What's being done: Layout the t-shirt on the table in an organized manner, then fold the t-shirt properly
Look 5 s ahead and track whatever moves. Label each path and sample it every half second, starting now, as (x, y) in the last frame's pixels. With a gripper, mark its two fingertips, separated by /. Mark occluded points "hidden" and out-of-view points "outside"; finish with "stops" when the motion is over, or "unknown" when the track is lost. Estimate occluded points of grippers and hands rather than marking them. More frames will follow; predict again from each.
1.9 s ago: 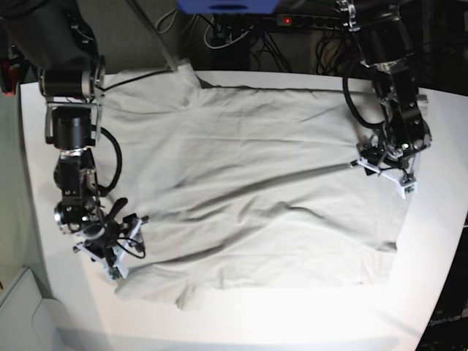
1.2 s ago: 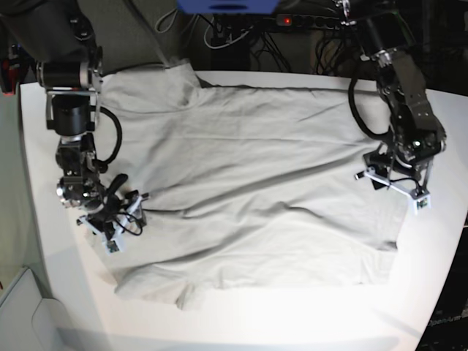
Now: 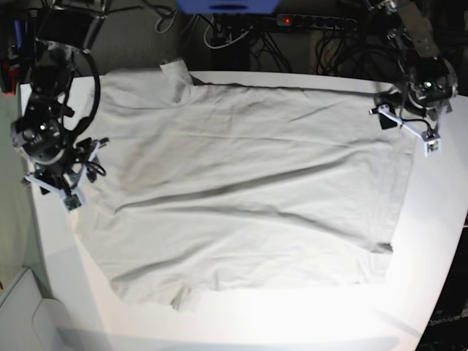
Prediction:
robot's left gripper: (418, 113)/(387, 119) (448, 104)/(417, 110) (431, 110)/(402, 115) (424, 109)/(396, 115) (418, 111)/(393, 115) (403, 114)/(396, 115) (400, 114)/(399, 114) (400, 114)/(399, 114) (400, 114)/(399, 114) (401, 114)/(399, 114) (404, 116)/(403, 116)
robot's right gripper: (93, 178)/(71, 187) (98, 126)/(68, 137) (94, 125)/(63, 136) (89, 119)/(58, 129) (97, 101)/(66, 111) (106, 83)/(75, 94) (122, 75)/(91, 84) (127, 78)/(96, 87) (134, 75)/(107, 82) (123, 88)/(121, 88) (116, 101)/(115, 102)

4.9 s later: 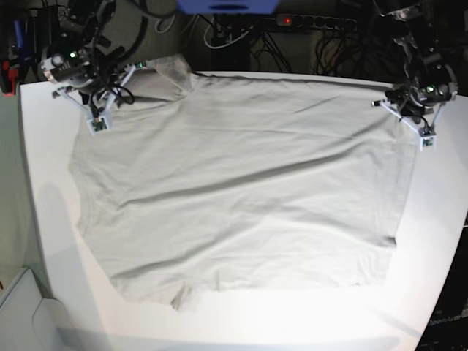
light grey t-shirt: (240, 182) (238, 188) (236, 199) (235, 206) (235, 212) stops
robot's left gripper: (403, 110)/(402, 110) (410, 123)/(408, 123) (406, 131)/(405, 131) (404, 154)/(403, 154) (398, 167)/(397, 168) (401, 167)/(399, 167) (414, 173)/(391, 179) (421, 164)/(386, 172) (426, 145)/(386, 152) (428, 138)/(389, 146) (434, 134)/(396, 144)
robot's right gripper: (116, 97)/(115, 98) (104, 122)/(102, 123) (90, 148)/(88, 149) (97, 162)/(95, 162) (100, 185)/(98, 185) (107, 191)/(105, 191) (108, 198)/(106, 199) (115, 188)/(99, 192) (117, 150)/(96, 156) (122, 145)/(102, 149) (107, 177)/(105, 178)

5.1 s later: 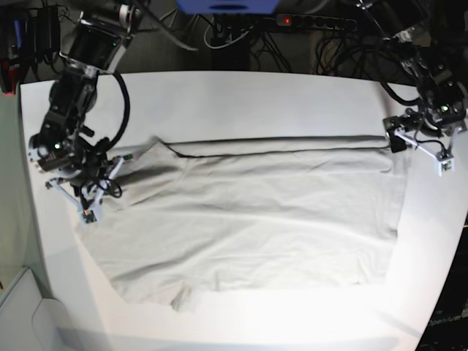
robot's left gripper: (434, 130)/(396, 140) (441, 124)/(400, 133) (442, 119)/(401, 127) (436, 124)/(396, 133) (423, 136)/(385, 146) (417, 140)/(380, 149) (406, 147)/(388, 152) (392, 156)/(387, 157) (401, 145)/(393, 146) (434, 156)/(407, 163) (429, 156)/(403, 163)
robot's right gripper: (111, 191)/(109, 191) (152, 241)/(150, 241) (161, 238)/(153, 241) (122, 217)/(96, 225) (101, 178)/(74, 183) (96, 171)/(70, 176) (96, 171)/(70, 176) (97, 169)/(70, 173) stops

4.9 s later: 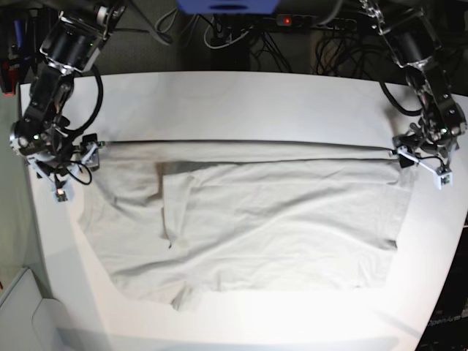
light grey t-shirt: (240, 216) (240, 217) (240, 217) (240, 217) (239, 215) (234, 212) (229, 205) (227, 182) (227, 170) (227, 166) (227, 165)
robot's left gripper: (428, 154)/(403, 161) (414, 161)/(400, 165) (406, 167)/(405, 167) (406, 166)/(405, 167) (405, 162)/(404, 162) (411, 163)/(410, 163) (410, 139)/(409, 139) (404, 121)/(403, 121) (401, 104)/(399, 105) (401, 104)/(399, 104) (413, 96)/(394, 97)
robot's right gripper: (97, 166)/(70, 171) (97, 166)/(71, 171) (90, 167)/(64, 171) (96, 160)/(70, 165) (92, 155)/(86, 156) (59, 176)/(56, 177) (50, 163)/(46, 164) (65, 125)/(62, 126) (68, 104)/(64, 105) (68, 103)/(65, 104) (76, 101)/(54, 108)

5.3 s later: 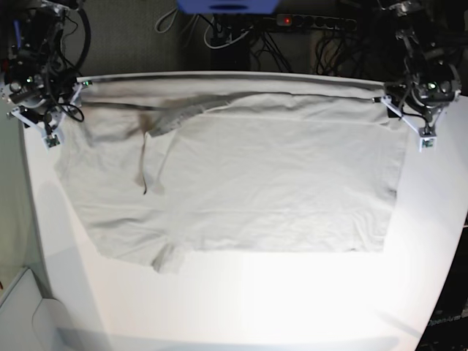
robot's left gripper: (415, 106)/(395, 107) (424, 119)/(392, 121) (417, 118)/(384, 120) (408, 110)/(387, 112) (424, 98)/(399, 104) (418, 101)/(392, 108) (415, 104)/(392, 110) (402, 109)/(401, 109) (407, 129)/(406, 129) (416, 138)/(415, 139) (400, 142)/(399, 142)
robot's right gripper: (74, 110)/(53, 117) (68, 132)/(45, 139) stops

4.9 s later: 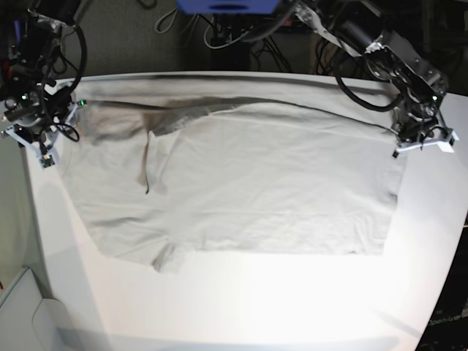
robot's left gripper: (404, 142)/(403, 143) (403, 135)/(394, 153) (409, 159)/(401, 186) (423, 166)/(416, 193) (426, 216)/(412, 239) (400, 240)/(380, 259) (391, 251)/(365, 263) (389, 237)/(363, 247) (390, 230)/(364, 240) (390, 228)/(364, 239) (380, 230)/(379, 230)
robot's right gripper: (70, 131)/(48, 138) (70, 131)/(48, 138) (67, 145)/(45, 152) (68, 143)/(46, 150) (54, 198)/(31, 204) (82, 240)/(62, 243) (99, 237)/(80, 240) (98, 233)/(81, 232) (95, 227)/(77, 225) (95, 225)/(92, 225) (98, 225)/(96, 225)

